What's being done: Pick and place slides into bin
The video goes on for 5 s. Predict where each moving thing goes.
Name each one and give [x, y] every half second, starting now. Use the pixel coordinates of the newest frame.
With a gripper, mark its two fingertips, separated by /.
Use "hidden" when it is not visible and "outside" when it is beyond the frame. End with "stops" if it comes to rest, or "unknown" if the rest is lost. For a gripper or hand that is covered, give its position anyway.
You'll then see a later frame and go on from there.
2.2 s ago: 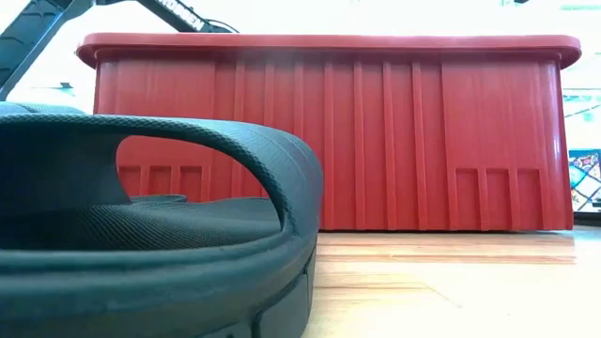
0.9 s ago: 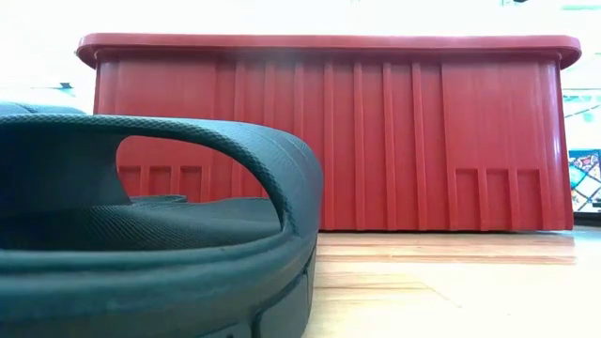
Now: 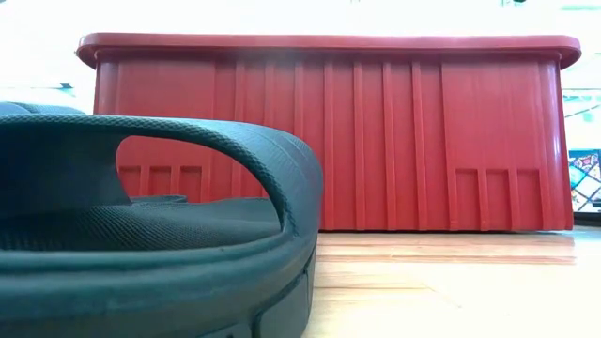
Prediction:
black slide sandal: hidden hidden hidden hidden hidden hidden [73, 2] hidden hidden [286, 3] hidden
robot's left gripper: outside outside outside outside outside outside outside outside outside outside [291, 62]/[291, 62]

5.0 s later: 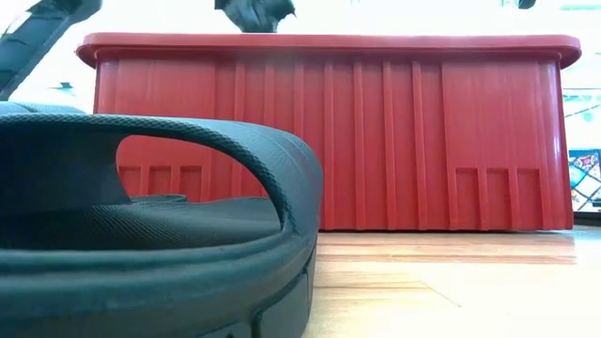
robot's left gripper: [291, 62]/[291, 62] [310, 74]/[310, 74] [309, 118]/[309, 118] [313, 131]/[313, 131] [307, 150]/[307, 150] [319, 161]/[317, 157] [320, 164]/[314, 145] [313, 86]/[305, 64] outside outside outside

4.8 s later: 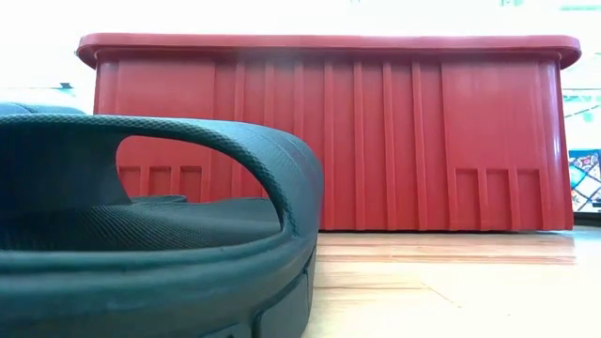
robot's left gripper: outside outside outside outside outside outside outside [157, 0]/outside outside outside [152, 1]/[152, 1]
robot's right gripper: outside outside outside outside outside outside outside/[204, 28] outside/[225, 59] outside/[267, 32] [228, 19]/[246, 59] [205, 5]/[220, 72]

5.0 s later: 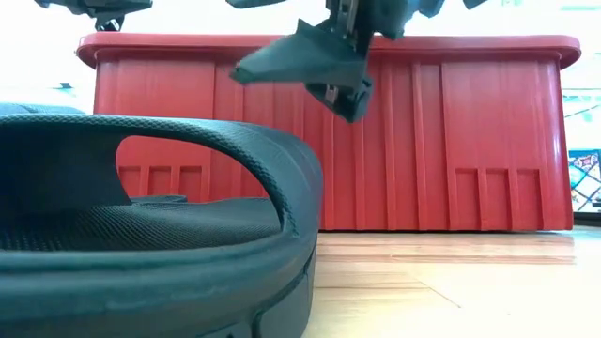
black slide sandal: [150, 230] [150, 230] [213, 157] [275, 84] [338, 11] hidden hidden hidden hidden hidden hidden
robot's left gripper: [152, 1]/[152, 1] [152, 6]/[151, 4] [151, 10]/[150, 8] [151, 10]/[150, 9] [146, 9]/[145, 8] [156, 23]/[155, 22] [164, 41]/[164, 40] [166, 49]/[166, 48] stops
robot's right gripper: [205, 5]/[220, 72] [177, 90]/[204, 151] [142, 145]/[191, 241] [93, 104]/[97, 114] outside outside [445, 33]/[445, 34] [443, 70]/[442, 71] [426, 100]/[425, 100] [420, 124]/[420, 124] [435, 139]/[435, 139]

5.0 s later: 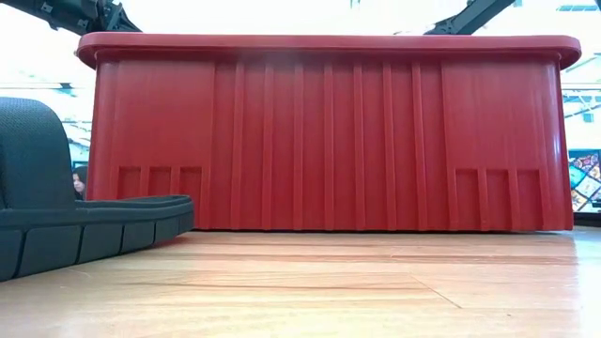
robot's left gripper: [165, 51]/[165, 50] [165, 51]/[165, 49] [165, 51]/[166, 49] [167, 11]/[166, 9] outside outside outside outside outside outside [3, 165]/outside
robot's right gripper: [435, 139]/[435, 139] [448, 165]/[448, 165] [448, 166]/[444, 172] [397, 51]/[396, 58] outside outside outside outside outside outside outside

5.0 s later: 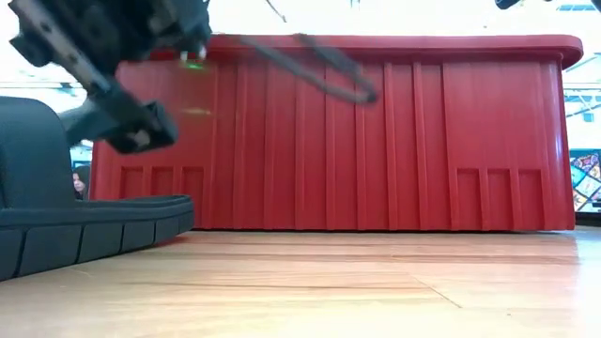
black slide sandal: [66, 199] [66, 199] [73, 101] hidden hidden hidden [280, 8] hidden hidden hidden hidden
robot's left gripper: [3, 165]/outside outside outside outside outside outside outside [326, 12]/[326, 11] [348, 56]/[348, 56] [354, 92]/[354, 92] [363, 110]/[363, 110]
robot's right gripper: outside outside outside outside outside outside outside [478, 5]/[478, 5] [479, 5]/[479, 5] outside outside

